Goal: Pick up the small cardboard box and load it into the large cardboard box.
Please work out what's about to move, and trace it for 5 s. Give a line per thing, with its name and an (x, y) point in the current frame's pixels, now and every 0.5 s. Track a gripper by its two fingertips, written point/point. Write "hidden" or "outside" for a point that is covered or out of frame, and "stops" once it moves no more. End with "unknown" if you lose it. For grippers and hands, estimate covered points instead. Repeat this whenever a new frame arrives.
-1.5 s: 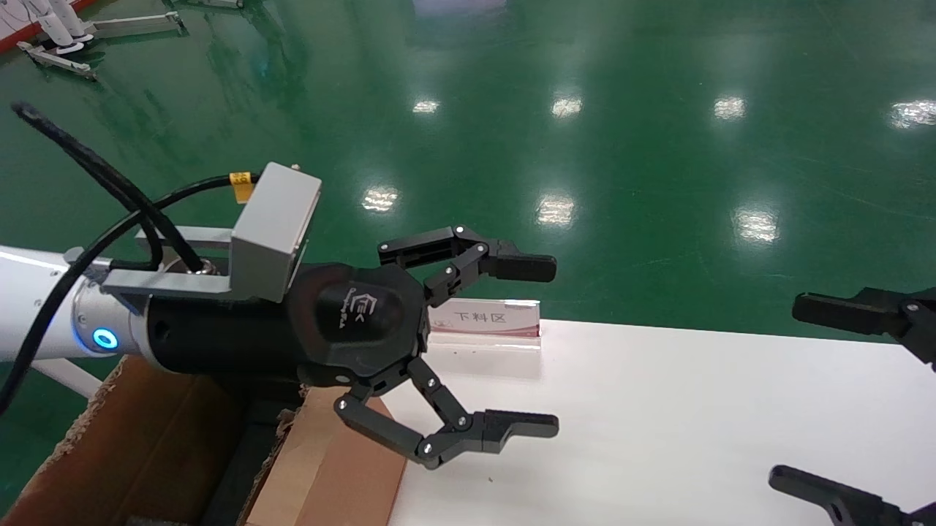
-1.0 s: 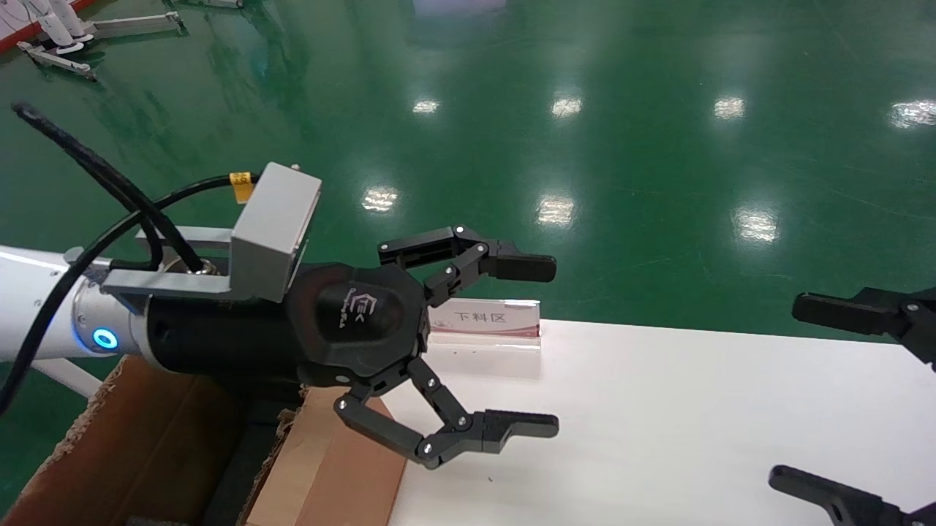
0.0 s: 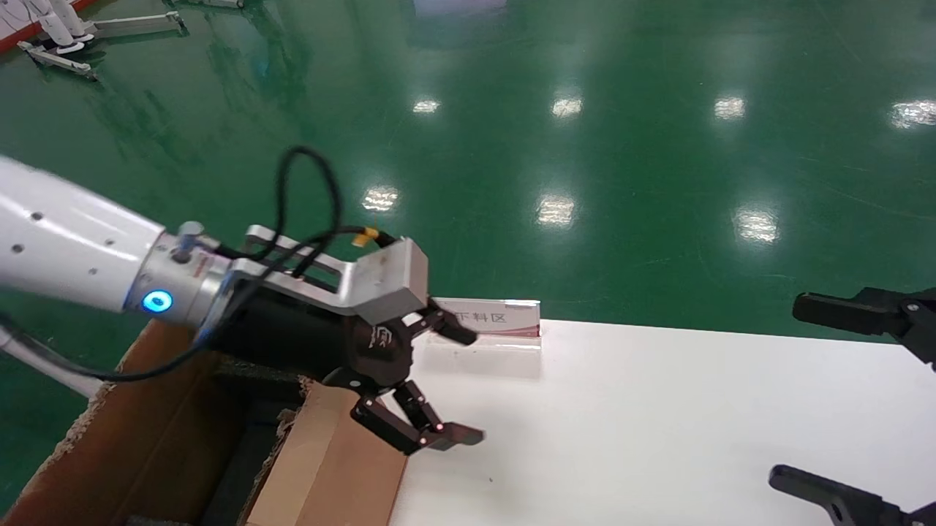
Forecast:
small cardboard box: (325, 470) (325, 470) (325, 470) (325, 470) (325, 470) (325, 470) (325, 470) (325, 470) (329, 446) (340, 386) (352, 326)
robot's left gripper: (472, 440)/(475, 358) (411, 404)/(396, 342) (378, 409)/(345, 359) (344, 431)/(303, 382) (334, 471)/(293, 423) (328, 491)/(288, 443) (327, 497)/(287, 449) (327, 498)/(287, 450) (325, 496)/(291, 455) (330, 469)/(310, 444) (331, 352)/(315, 335)
robot's right gripper: (780, 479)/(797, 303) (780, 479)/(797, 303) (780, 479)/(797, 303) (780, 479)/(797, 303) (780, 479)/(797, 303) (780, 479)/(797, 303) (780, 478)/(797, 303) (780, 477)/(797, 303) (773, 465)/(789, 308) (755, 429)/(767, 328) (747, 387)/(751, 359)

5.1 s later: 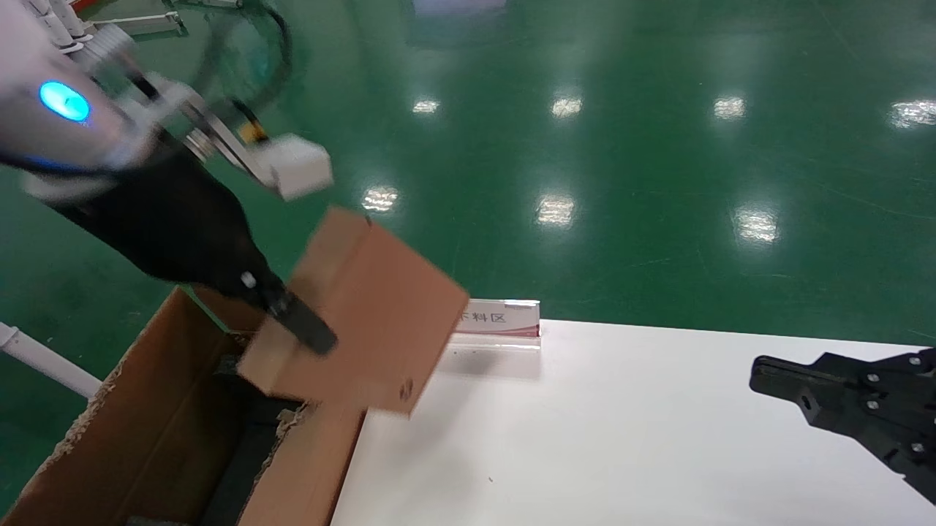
small cardboard box: (354, 314) (236, 348) (117, 381) (75, 425) (106, 424) (137, 420) (144, 424) (134, 427) (130, 427) (136, 427) (141, 430)
robot's left gripper: (320, 326)/(305, 311) (204, 262)/(184, 246) (53, 369)/(29, 352) (30, 454)/(7, 440) (88, 439)/(67, 429) (133, 429)/(113, 421) (139, 434)/(120, 426) (123, 434)/(104, 426) (116, 433)/(96, 424) (127, 431)/(107, 422) (140, 440)/(122, 432)
robot's right gripper: (747, 383)/(750, 362) (748, 377)/(749, 369) (748, 380)/(749, 366) (749, 405)/(757, 345) (763, 448)/(777, 317) (777, 473)/(794, 305) stops

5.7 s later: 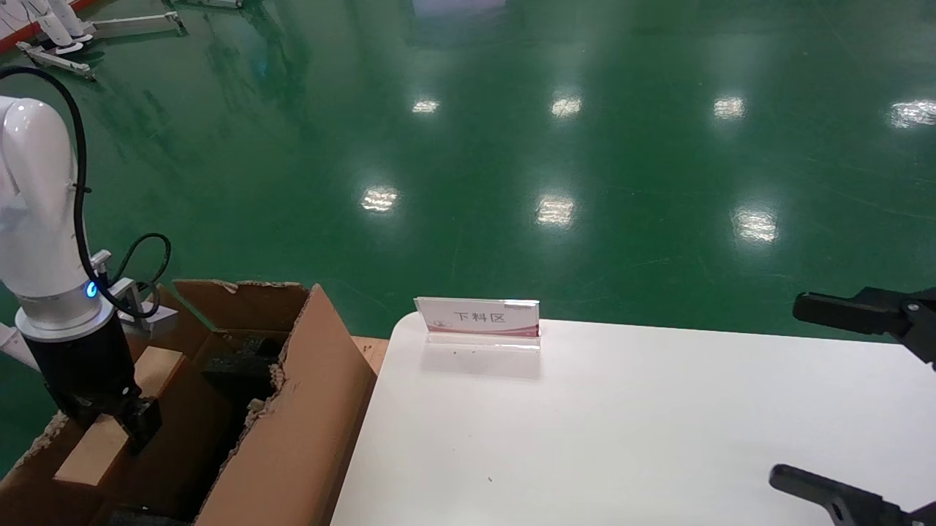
small cardboard box: (146, 437) (181, 460) (209, 478) stops
large open cardboard box: (186, 431) (195, 435) (204, 438) stops
robot's left gripper: (140, 447)/(122, 439) (142, 448)/(119, 438) (168, 437)/(132, 419) (234, 409)/(205, 376) (278, 393)/(271, 347) (303, 397)/(301, 347) (353, 416)/(355, 360) (408, 438)/(414, 375) (457, 458)/(466, 386) (500, 473)/(511, 389) (534, 479)/(546, 381)

